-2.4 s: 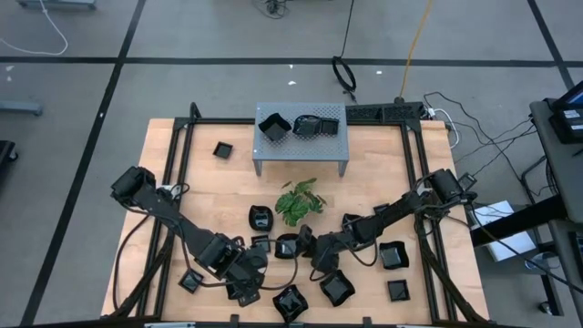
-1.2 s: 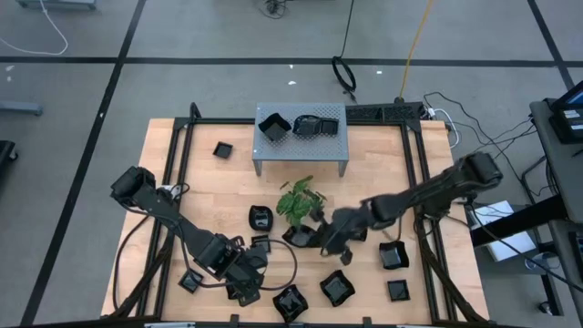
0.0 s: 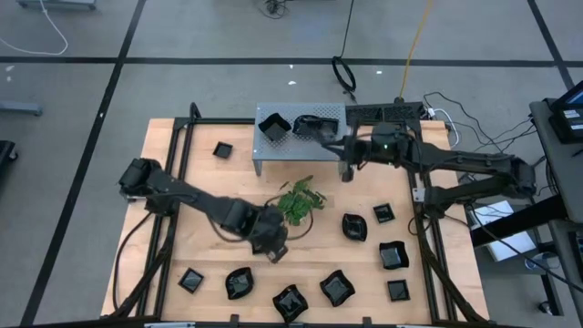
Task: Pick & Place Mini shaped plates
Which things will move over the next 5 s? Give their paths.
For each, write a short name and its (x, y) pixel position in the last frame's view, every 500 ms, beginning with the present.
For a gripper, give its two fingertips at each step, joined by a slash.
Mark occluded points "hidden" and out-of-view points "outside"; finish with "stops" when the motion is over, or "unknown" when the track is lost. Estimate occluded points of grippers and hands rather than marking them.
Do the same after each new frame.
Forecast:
black leaf-shaped mini plate: (316, 128) (319, 118) (312, 118) (308, 118) (306, 119) (305, 121) stops
robot's left gripper: (271, 233)/(276, 239) (275, 185)/(281, 189) (248, 131)/(254, 134) (237, 113)/(244, 117) (237, 113)/(244, 117) (237, 113)/(244, 117) (237, 113)/(244, 117) (241, 115)/(248, 119) (263, 113)/(269, 120) stops
robot's right gripper: (323, 144)/(323, 144) (323, 134)/(323, 134) (316, 135)/(316, 135) (315, 132)/(315, 132) (311, 133)/(311, 133) (311, 134)/(311, 133) (312, 133)/(311, 129) (323, 122)/(325, 118) (330, 120)/(334, 116) (318, 117)/(326, 115) (317, 120)/(324, 117)

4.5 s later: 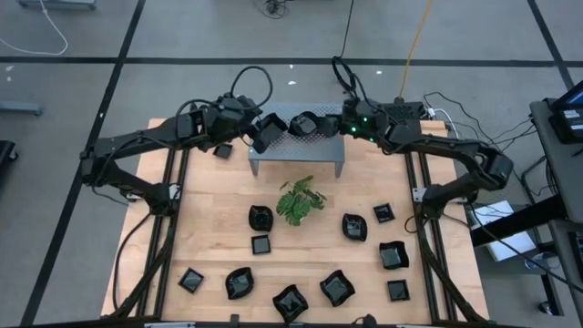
robot's left gripper: (264, 111)/(269, 117) (264, 110)/(269, 117) (264, 110)/(269, 117) (275, 124)/(278, 132) (301, 133)/(302, 141) (314, 131)/(316, 139) (310, 126)/(312, 133) (308, 128)/(310, 135) (307, 129)/(309, 136) (309, 133)/(310, 133) (314, 133)/(314, 134)
robot's right gripper: (318, 117)/(326, 115) (317, 120)/(324, 117) (318, 118)/(323, 115) (321, 132)/(324, 123) (342, 115)/(348, 107) (352, 113)/(358, 104) stops

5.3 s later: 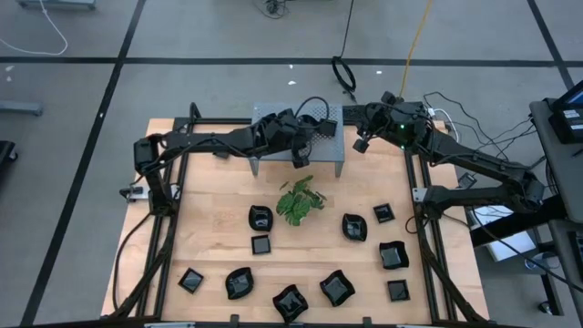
robot's left gripper: (311, 134)/(311, 135) (311, 133)/(312, 138) (311, 133)/(312, 138) (309, 131)/(311, 138) (310, 131)/(312, 137) (309, 132)/(310, 138) (306, 128)/(308, 135) (310, 132)/(310, 132) (312, 125)/(312, 125) (309, 122)/(310, 122) (307, 112)/(313, 117)

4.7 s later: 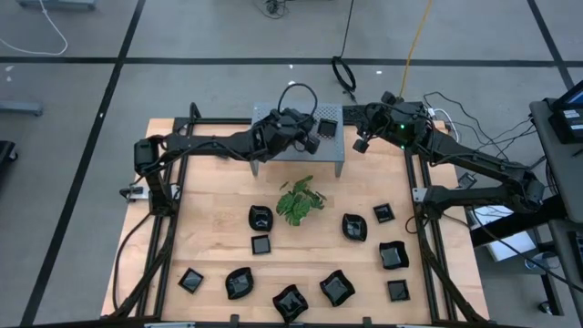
robot's left gripper: (308, 118)/(310, 120) (307, 109)/(315, 115) (308, 122)/(310, 130) (308, 123)/(310, 130) (308, 124)/(311, 132) (309, 126)/(311, 133) (307, 127)/(310, 134) (309, 127)/(310, 132) (312, 128)/(312, 129) (313, 114)/(313, 115) (307, 114)/(308, 114)

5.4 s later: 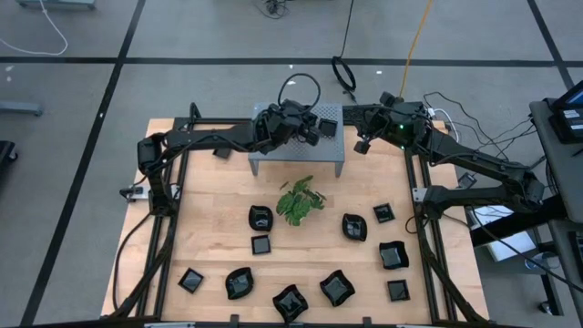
black leaf-shaped mini plate: (261, 218) (261, 218) (261, 218) (261, 218) (261, 218) (261, 218) (261, 218) (261, 218) (264, 213) (270, 206) (277, 199)
robot's left gripper: (307, 113)/(308, 114) (306, 112)/(309, 114) (308, 98)/(316, 104) (279, 157)/(284, 163) (253, 211)/(249, 220) (251, 215)/(243, 221) (261, 214)/(253, 219) (263, 227)/(257, 234) (255, 222)/(249, 229) (257, 223)/(255, 226) (272, 215)/(272, 216)

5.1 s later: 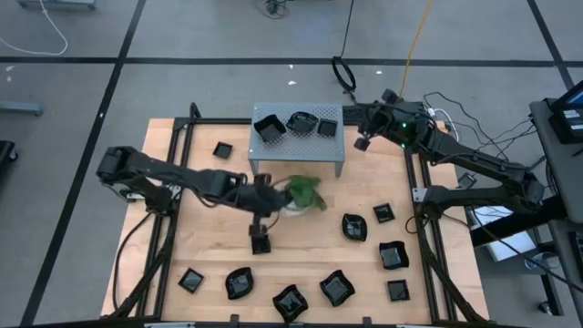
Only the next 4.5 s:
black leaf-shaped mini plate: (278, 198) (292, 158) (307, 118) (306, 116) (306, 118) (304, 120) stops
robot's left gripper: (279, 208)/(279, 208) (292, 167)/(293, 168) (311, 126)/(311, 126) (310, 121)/(311, 121) (307, 124)/(307, 125) (305, 122)/(308, 128) (313, 118)/(317, 127) (307, 149)/(309, 157) (302, 190)/(301, 198) (298, 184)/(298, 192)
robot's right gripper: (350, 113)/(355, 104) (356, 105)/(362, 97) (359, 103)/(365, 95) (359, 102)/(365, 94) (359, 102)/(365, 94) (359, 102)/(365, 94) (359, 102)/(365, 95) (360, 105)/(365, 97) (357, 108)/(362, 100) (349, 121)/(353, 113)

